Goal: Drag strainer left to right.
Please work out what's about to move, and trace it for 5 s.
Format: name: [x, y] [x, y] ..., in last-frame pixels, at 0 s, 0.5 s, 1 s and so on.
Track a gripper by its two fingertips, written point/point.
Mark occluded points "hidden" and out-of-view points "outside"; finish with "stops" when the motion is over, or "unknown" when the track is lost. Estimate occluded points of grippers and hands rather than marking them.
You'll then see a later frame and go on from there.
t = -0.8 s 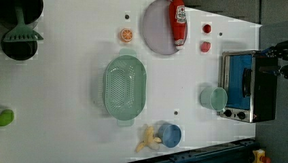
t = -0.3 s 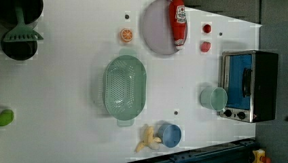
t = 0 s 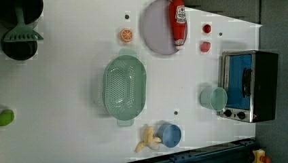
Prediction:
green oval strainer: [125, 87] [125, 87] [125, 87] [125, 87] [125, 87] [131, 88] [140, 89] [149, 90] [157, 89] [167, 88] [181, 86]
black two-finger gripper: outside [193, 100]/[213, 117] [148, 96]/[163, 116] [123, 87]/[132, 109] [119, 83]/[125, 104] [127, 83]/[131, 104] [137, 83]/[142, 103] [148, 83]/[152, 102] [158, 81]/[160, 100] [167, 80]/[169, 98] [180, 79]/[182, 97]

